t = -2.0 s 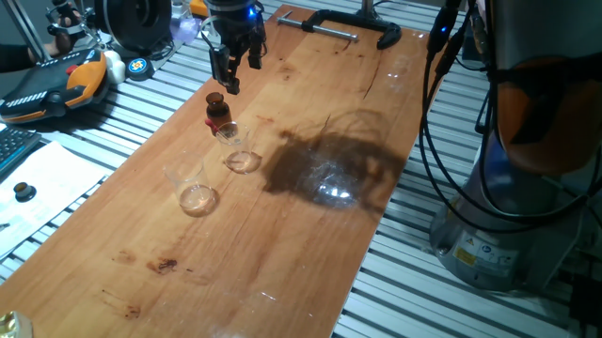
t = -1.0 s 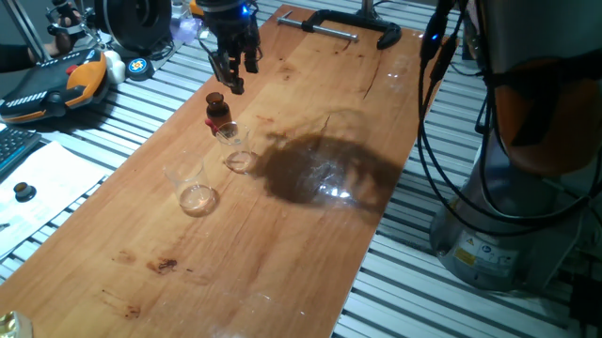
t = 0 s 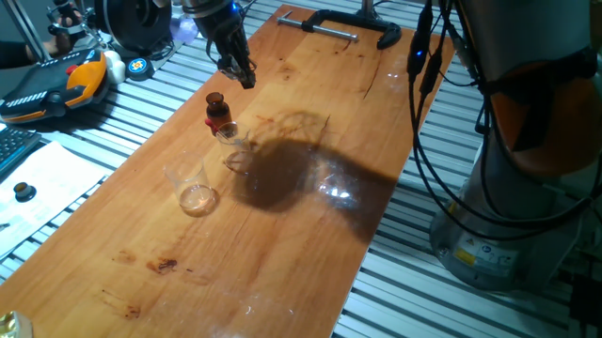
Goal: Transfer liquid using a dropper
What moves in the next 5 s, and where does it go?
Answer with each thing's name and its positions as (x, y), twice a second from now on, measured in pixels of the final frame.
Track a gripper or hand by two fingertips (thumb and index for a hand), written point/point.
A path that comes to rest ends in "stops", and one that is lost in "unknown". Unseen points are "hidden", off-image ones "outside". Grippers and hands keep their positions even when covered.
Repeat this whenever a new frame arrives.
human hand: (65, 34)/(73, 28) (61, 21)/(71, 16) (56, 13)/(65, 9) (45, 13)/(56, 9) (43, 18)/(54, 13) (44, 23)/(55, 18) (46, 26)/(56, 21) stops
gripper: (250, 85)/(250, 85) (250, 85)/(250, 85) (249, 85)/(249, 85) (223, 96)/(228, 86) (206, 109)/(213, 96) (204, 117)/(210, 105) (202, 124)/(208, 112) (205, 129)/(210, 117) stops

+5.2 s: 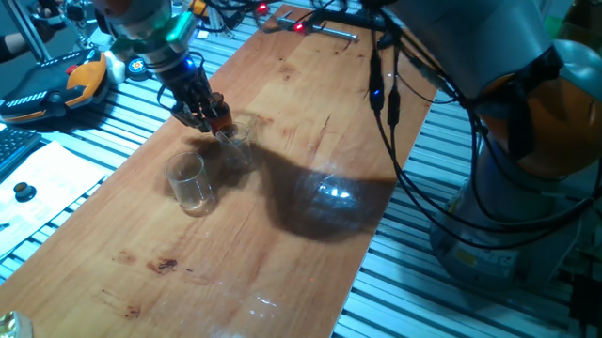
glass dropper with red bulb: (227, 143) (227, 143) (227, 143) (227, 142) (226, 139) (223, 131) (218, 116) (213, 102) (207, 89) (205, 79) (204, 74)
human hand: (46, 24)/(56, 20) (44, 21)/(55, 16) (44, 21)/(55, 16) (44, 21)/(55, 16) (44, 20)/(54, 15) (41, 14)/(51, 10) (39, 7)/(48, 3) outside outside outside outside
gripper: (207, 129)/(211, 118) (207, 129)/(211, 118) (207, 131)/(211, 121) (208, 129)/(211, 124) (209, 126)/(210, 126) (208, 122)/(208, 122) (202, 102)/(203, 101) (192, 76)/(192, 76) (192, 67)/(192, 66) (193, 60)/(193, 60) (195, 56)/(196, 55)

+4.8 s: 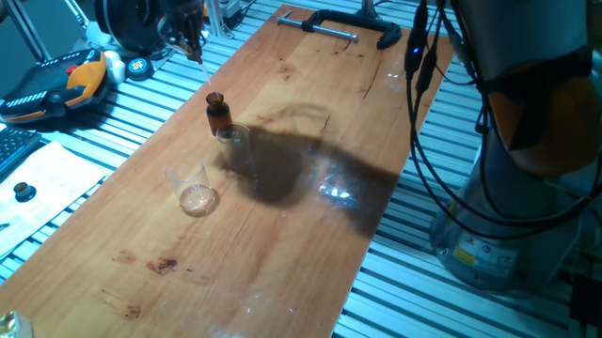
glass dropper with red bulb: (204, 73) (205, 75) (205, 79) (206, 84) (208, 93) (211, 100) (213, 105) (213, 106) (213, 108) (215, 111) (216, 113)
gripper: (195, 57)/(196, 56) (195, 56)/(195, 55) (196, 56)/(196, 56) (197, 64)/(197, 64) (199, 74)/(200, 73) (202, 82)/(202, 81) (203, 86)/(204, 86) (203, 90)/(204, 87) (202, 93)/(205, 86) (203, 96)/(207, 88) (205, 101)/(209, 93)

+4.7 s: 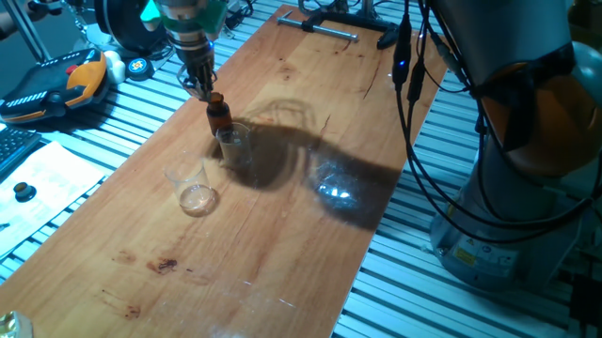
glass dropper with red bulb: (215, 113) (216, 114) (216, 114) (216, 114) (216, 113) (215, 110) (212, 103) (206, 92) (204, 87) (202, 84) (198, 89)
gripper: (205, 98)/(208, 90) (206, 102)/(209, 94) (207, 101)/(209, 96) (206, 100)/(208, 96) (206, 99)/(208, 95) (206, 95)/(207, 92) (203, 87)/(204, 84) (195, 75)/(197, 73) (193, 69)/(194, 67) (191, 69)/(192, 67) (188, 71)/(189, 70)

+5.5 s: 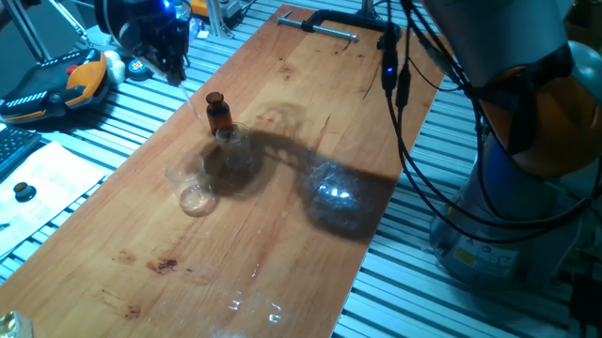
glass dropper with red bulb: (188, 100) (185, 115) (184, 119) (183, 121) (181, 127) (181, 134) (184, 150) (186, 165) (188, 171) stops
human hand: outside outside outside outside (24, 3)/(33, 1) (26, 7)/(36, 3) (31, 15)/(40, 10) (33, 22)/(43, 16) stops
gripper: (178, 81)/(179, 79) (175, 98)/(177, 96) (175, 101)/(177, 100) (175, 104)/(177, 102) (175, 109)/(177, 108) (175, 114)/(177, 113) (176, 131)/(179, 130) (179, 147)/(181, 145) (181, 153)/(183, 152) stops

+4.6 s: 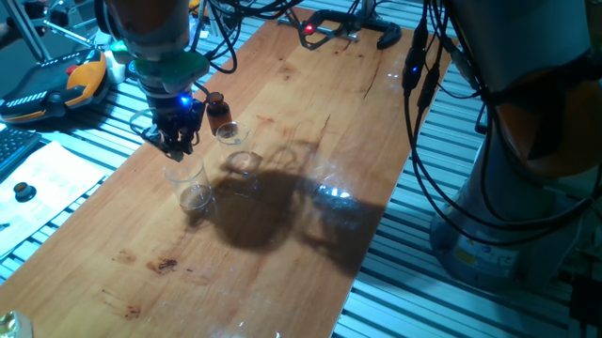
glass dropper with red bulb: (188, 175) (188, 175) (188, 174) (188, 174) (188, 174) (188, 175) (188, 174) (187, 171) (187, 163) (188, 140) (196, 119)
human hand: (35, 25)/(45, 20) (35, 25)/(45, 20) (35, 25)/(45, 20) (35, 25)/(45, 20) (35, 25)/(45, 20) (35, 25)/(45, 20) (35, 25)/(45, 19) (34, 24)/(44, 18) (33, 19)/(43, 13) (30, 9)/(40, 5) outside
gripper: (179, 156)/(185, 152) (179, 156)/(185, 152) (181, 156)/(184, 154) (180, 156)/(184, 153) (180, 156)/(184, 153) (178, 157)/(186, 152) (179, 157)/(185, 152) (181, 153)/(182, 153) (181, 149)/(182, 149) (180, 123)/(181, 123) (184, 97)/(185, 96)

